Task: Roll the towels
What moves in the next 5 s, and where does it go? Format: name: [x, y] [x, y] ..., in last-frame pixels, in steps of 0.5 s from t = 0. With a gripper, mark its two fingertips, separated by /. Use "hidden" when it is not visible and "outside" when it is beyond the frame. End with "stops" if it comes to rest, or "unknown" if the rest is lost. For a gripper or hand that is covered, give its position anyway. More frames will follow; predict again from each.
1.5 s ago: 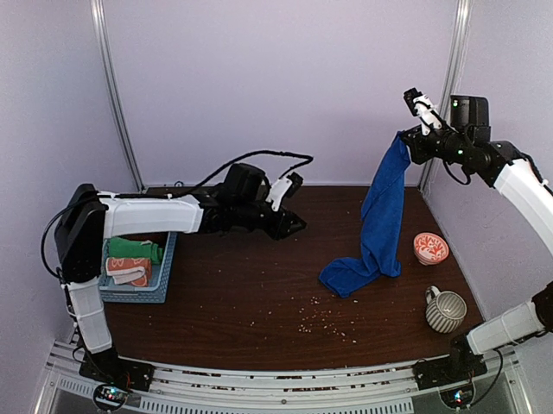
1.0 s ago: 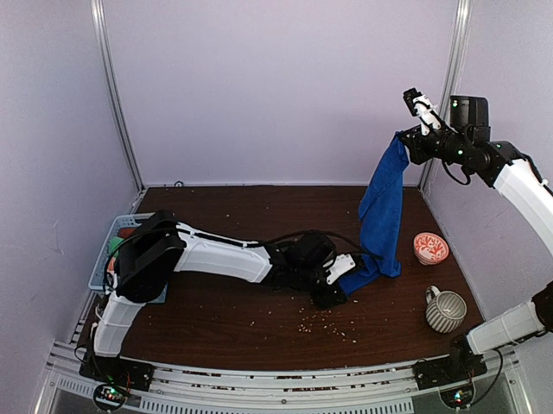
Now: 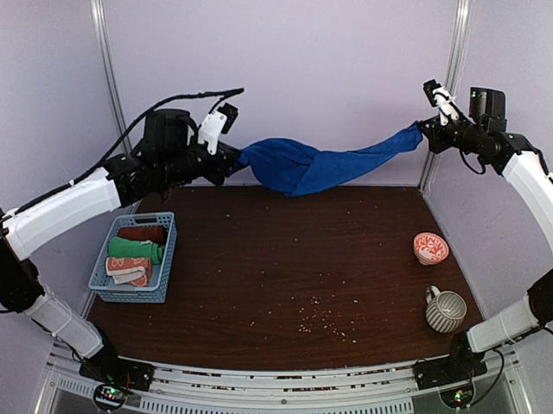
blue towel: [315, 166] [311, 207] [306, 248] [304, 277] [307, 276] [307, 276] [307, 274] [306, 263] [311, 260] [316, 266] [316, 266]
robot's left gripper: [240, 155]/[240, 155] [229, 265]/[236, 274] [236, 256]/[249, 261] [235, 264]/[244, 267] [238, 268]/[239, 268] [237, 269]/[237, 270] [236, 269]/[236, 269] [226, 220]/[227, 220] [196, 188]/[197, 188] [218, 234]/[230, 237] [226, 242]/[239, 246]
robot's right gripper: [418, 125]/[418, 125] [400, 232]/[400, 232] [398, 239]/[398, 239] [390, 238]/[397, 232] [354, 251]/[361, 242] [348, 249]/[356, 242] [351, 253]/[352, 251] [364, 191]/[364, 191] [382, 213]/[383, 208] [380, 233]/[385, 224] [380, 229]/[389, 223]

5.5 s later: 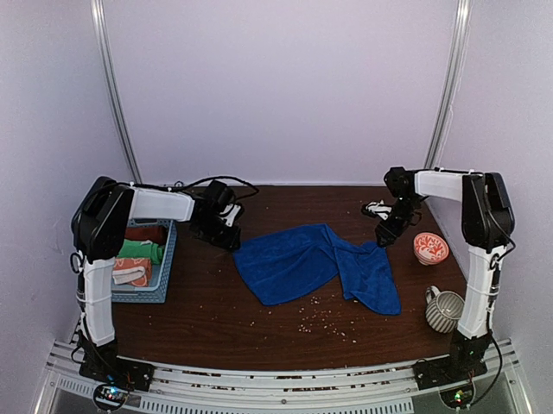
blue towel: [316, 266] [318, 265] [321, 238] [317, 244] [313, 250] [311, 247] [309, 234] [303, 191] [294, 249] [296, 261] [296, 251]
robot's left gripper: [232, 246]/[240, 248] [237, 243]/[237, 243] [207, 146]/[208, 146] [223, 207]/[236, 211] [238, 227]/[254, 232] [247, 231]/[252, 234] [228, 202]/[229, 202] [186, 168]/[186, 168] [188, 174]/[189, 174] [201, 205]/[214, 210] [203, 229]/[204, 230]
robot's right gripper: [380, 245]/[388, 236] [381, 240]/[381, 240] [395, 157]/[395, 157] [397, 177]/[397, 177] [388, 183]/[388, 183] [387, 184]/[387, 184] [385, 168]/[385, 168] [404, 169]/[404, 169] [408, 196]/[409, 195] [366, 204]/[375, 198] [384, 235]/[390, 229]

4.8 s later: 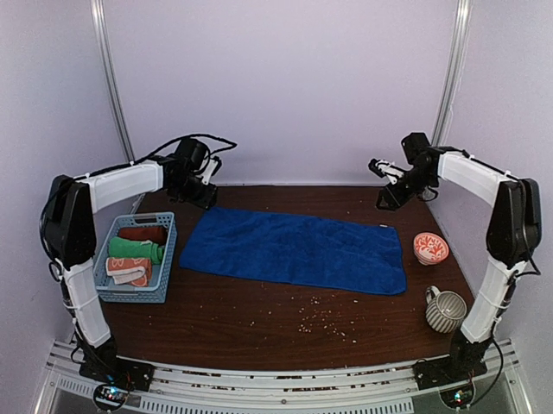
blue towel: [296, 251] [296, 251] [295, 252] [292, 258] [295, 270] [290, 275] [283, 273] stops
robot's left gripper: [203, 198]/[215, 203] [198, 238]/[199, 238] [192, 255]/[192, 255] [180, 273]/[181, 273] [188, 288]/[188, 288] [178, 296]/[180, 298] [189, 179]/[218, 187] [197, 179]/[224, 188] [184, 177]/[215, 182] [198, 170]/[218, 171] [204, 177]/[222, 179]
robot's right gripper: [377, 206]/[386, 200] [389, 269]/[391, 266] [399, 286]/[401, 284] [403, 290]/[405, 287] [415, 301]/[415, 299] [417, 302]/[418, 295] [394, 199]/[410, 183] [385, 214]/[396, 204] [368, 255]/[372, 246] [374, 255]/[375, 246] [371, 257]/[371, 250]

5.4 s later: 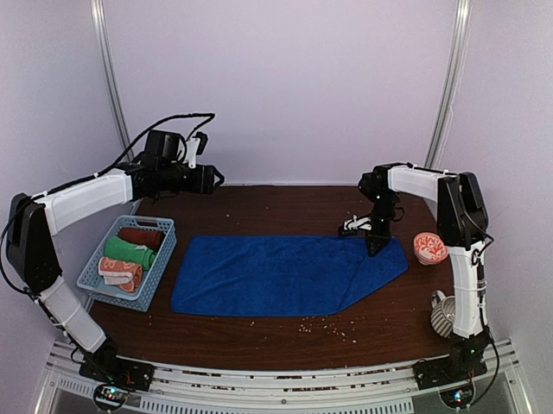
blue towel: [283, 273] [283, 273] [289, 275] [292, 276] [294, 276] [294, 276] [294, 276] [294, 275] stops
robot's left gripper: [206, 178]/[224, 180] [207, 181]/[224, 183] [207, 189]/[224, 191] [208, 196]/[225, 197] [206, 200]/[226, 203] [204, 210]/[223, 212] [203, 213]/[222, 215] [202, 213]/[220, 216] [196, 216]/[211, 218] [188, 233]/[200, 237] [195, 238]/[198, 239]
robot's right gripper: [371, 255]/[371, 252] [382, 258]/[382, 258] [408, 292]/[408, 292] [416, 298]/[414, 295] [405, 244]/[407, 238] [392, 234]/[397, 230] [392, 238]/[396, 235] [394, 236]/[394, 236] [388, 222]/[388, 222] stops

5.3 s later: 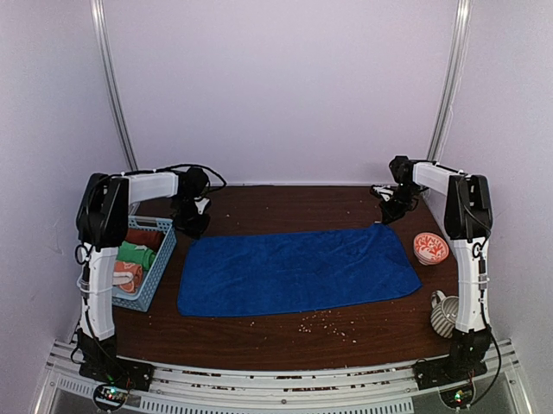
blue towel: [296, 272] [294, 257] [293, 247] [294, 253] [295, 260] [295, 263] [295, 264] [295, 266] stops
robot's left gripper: [197, 238]/[198, 238] [198, 209]/[198, 210] [191, 207]/[191, 207] [188, 219]/[189, 219] [187, 239]/[187, 239] [185, 244]/[186, 244] [184, 250]/[184, 250] [185, 257]/[185, 258] [182, 260]/[183, 260] [180, 264]/[181, 264] [169, 260]/[178, 263]
robot's right gripper: [385, 222]/[385, 222] [387, 205]/[387, 205] [392, 199]/[392, 199] [396, 216]/[396, 216] [403, 229]/[404, 229] [406, 240]/[406, 240] [407, 249]/[407, 249] [411, 257]/[411, 257] [413, 263]/[413, 262] [413, 266]/[413, 266] [418, 275]/[419, 270]

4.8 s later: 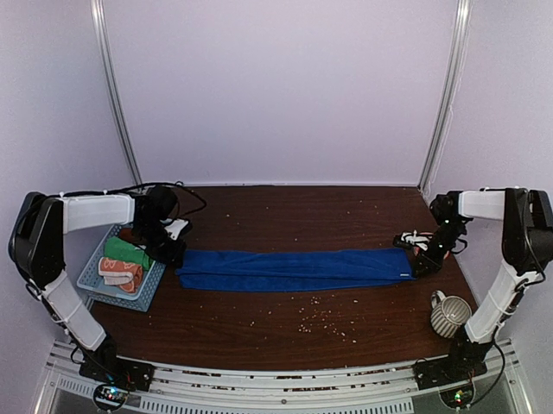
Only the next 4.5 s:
robot's left gripper: [179, 265]/[180, 266] [176, 250]/[183, 252] [171, 262]/[185, 262] [205, 270]/[214, 275] [195, 266]/[202, 276] [191, 277]/[193, 282] [190, 271]/[191, 271] [184, 271]/[184, 272] [184, 283]/[185, 291] [203, 254]/[208, 266]
robot's right gripper: [414, 275]/[414, 275] [409, 258]/[411, 253] [392, 279]/[395, 270] [398, 284]/[401, 273] [405, 286]/[407, 276] [406, 288]/[408, 278] [408, 289]/[410, 281] [413, 284]/[414, 280] [415, 285]/[416, 279] [399, 254]/[402, 247]

